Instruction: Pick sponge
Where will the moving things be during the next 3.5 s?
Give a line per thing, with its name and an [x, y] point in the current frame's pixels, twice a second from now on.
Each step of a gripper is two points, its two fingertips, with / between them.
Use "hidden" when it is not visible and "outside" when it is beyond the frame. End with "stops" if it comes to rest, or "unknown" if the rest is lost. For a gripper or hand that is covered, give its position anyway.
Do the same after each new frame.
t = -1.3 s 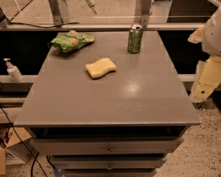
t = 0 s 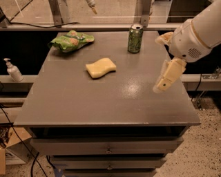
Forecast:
yellow sponge: [101, 68] [101, 68] [101, 68] [101, 68] [101, 68] [101, 67] [101, 64] [101, 62]
robot gripper: [156, 91]/[156, 41] [156, 91]/[156, 41] [143, 87]/[144, 40] [124, 81]/[126, 39] [112, 80]/[113, 43] [105, 78]/[106, 47] [103, 74]/[104, 49] [102, 70]/[102, 52]

